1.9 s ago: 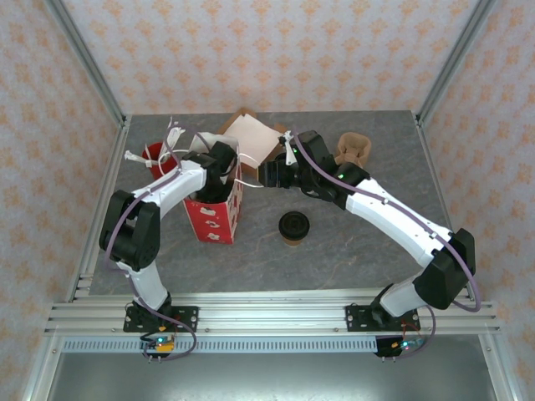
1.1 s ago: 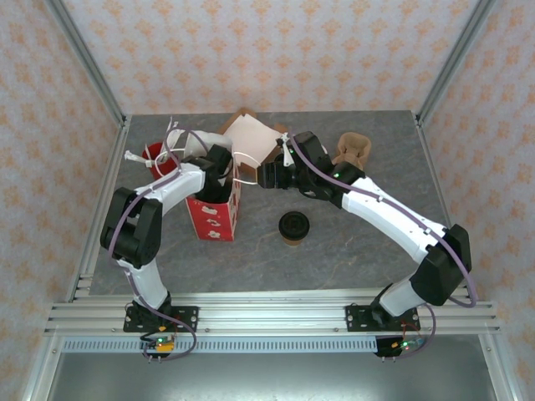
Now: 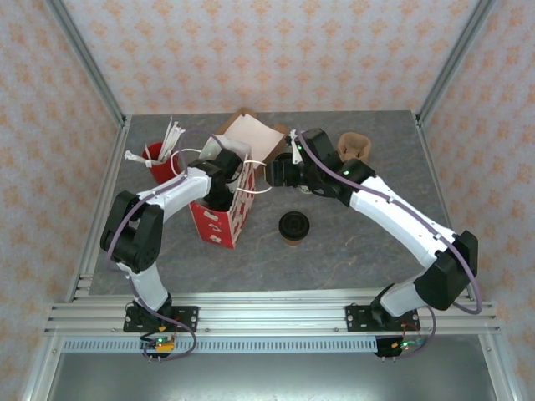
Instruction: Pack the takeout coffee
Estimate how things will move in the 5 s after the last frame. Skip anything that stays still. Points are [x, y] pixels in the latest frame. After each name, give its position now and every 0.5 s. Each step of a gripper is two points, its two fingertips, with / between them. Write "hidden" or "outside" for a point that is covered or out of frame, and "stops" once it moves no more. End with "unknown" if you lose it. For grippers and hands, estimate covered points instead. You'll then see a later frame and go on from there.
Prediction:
robot's left gripper: [225, 207]/[234, 211] [225, 207]/[234, 211] [226, 205]/[234, 210] [225, 204]/[234, 210] [223, 202]/[236, 210] [220, 197]/[240, 206] [218, 185]/[240, 193] [211, 165]/[234, 170] [251, 169]/[273, 182] [284, 210]/[301, 230] [282, 212]/[298, 233]
robot's right gripper: [270, 172]/[291, 169] [254, 170]/[276, 167] [255, 167]/[279, 164] [255, 169]/[279, 166] [255, 170]/[279, 167] [255, 169]/[279, 167] [256, 169]/[280, 166] [260, 165]/[285, 163] [321, 137]/[349, 142] [359, 165]/[387, 178] [361, 175]/[390, 187]

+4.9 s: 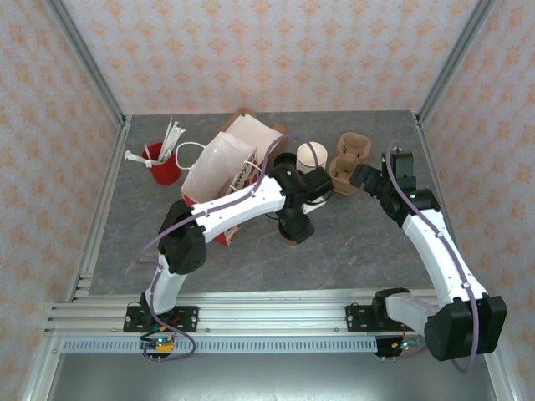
brown coffee cup with black lid: [293, 228] [293, 228] [293, 228] [293, 228] [293, 228] [293, 228] [307, 198] [257, 154] [239, 168] [220, 183] [211, 189]
robot's left gripper: [282, 213]/[299, 235] [284, 216]/[300, 236] [285, 217]/[301, 237] [286, 215]/[302, 234] [287, 216]/[301, 234] [287, 217]/[300, 232] [292, 187]/[306, 204] [236, 147]/[256, 161] [192, 163]/[213, 172] [196, 175]/[217, 183] [201, 180]/[221, 187]
robot's right gripper: [361, 175]/[390, 187] [361, 175]/[390, 187] [360, 175]/[389, 187] [360, 175]/[388, 187] [359, 175]/[388, 187] [357, 175]/[385, 187] [355, 170]/[383, 182] [322, 170]/[349, 173] [295, 177]/[322, 174] [287, 179]/[313, 174] [288, 180]/[313, 175]

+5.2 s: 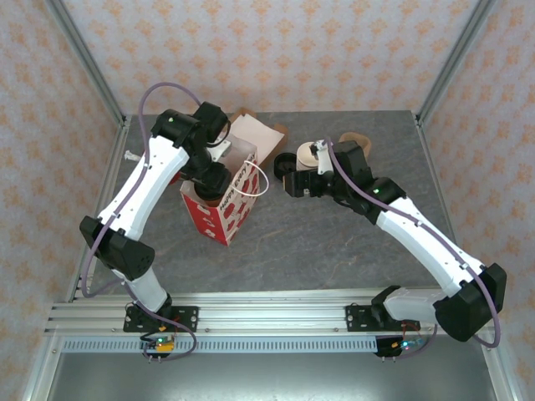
robot's left gripper: [200, 181]/[220, 188] [200, 183]/[219, 190] [200, 184]/[218, 191] [200, 188]/[218, 195] [201, 191]/[219, 198] [202, 191]/[221, 197] [203, 194]/[221, 200] stops

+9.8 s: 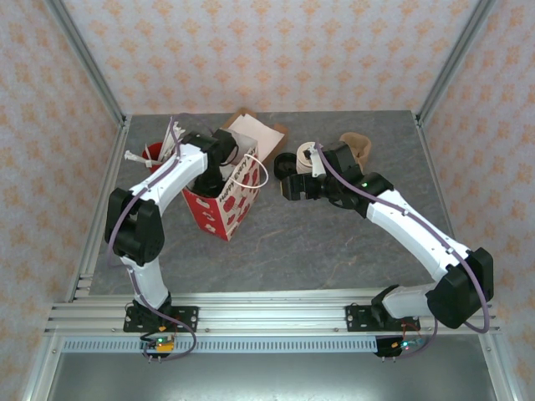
white paper-wrapped straw: [150, 159] [150, 159] hidden hidden hidden hidden [150, 159] [150, 156] hidden [165, 127] [201, 168]
robot's left gripper: [208, 201]/[228, 208] [206, 197]/[229, 205] [203, 186]/[229, 195] [200, 171]/[228, 179] [150, 144]/[179, 142] [128, 156]/[147, 149] [140, 151]/[149, 148] [144, 146]/[144, 145] [126, 130]/[126, 130] [155, 131]/[156, 131] [188, 166]/[189, 166]
robot's right gripper: [286, 186]/[311, 182] [285, 185]/[311, 180] [284, 186]/[310, 181] [284, 185]/[310, 181] [275, 182]/[301, 174] [241, 186]/[264, 169] [240, 186]/[264, 169] [242, 186]/[265, 170] [244, 186]/[269, 170] [266, 164]/[296, 154] [278, 159]/[309, 152]

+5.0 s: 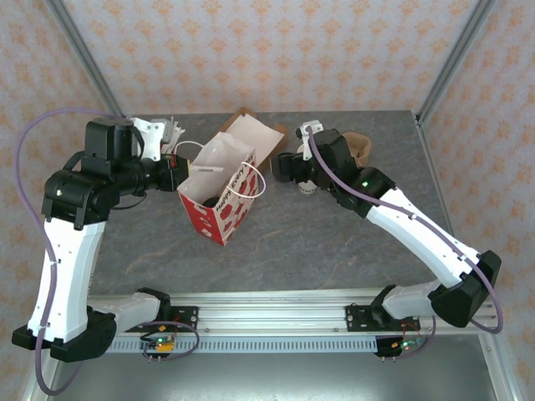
white paper-wrapped straw: [201, 168] [215, 178] [215, 201] hidden hidden hidden hidden hidden hidden hidden hidden
robot's left gripper: [188, 165]/[188, 165] [205, 171]/[205, 171] [208, 171]/[219, 171] [206, 143]/[225, 144] [240, 157]/[260, 163] [210, 122]/[235, 125] [208, 106]/[228, 106] [196, 110]/[217, 109] [191, 106]/[213, 105] [204, 117]/[221, 115] [212, 127]/[227, 124]
robot's right gripper: [278, 159]/[309, 152] [278, 164]/[309, 157] [282, 166]/[313, 159] [342, 146]/[373, 152] [347, 156]/[372, 162] [327, 140]/[352, 145] [298, 152]/[322, 151] [272, 163]/[292, 157] [251, 170]/[266, 166] [264, 160]/[282, 158] [267, 162]/[285, 160]

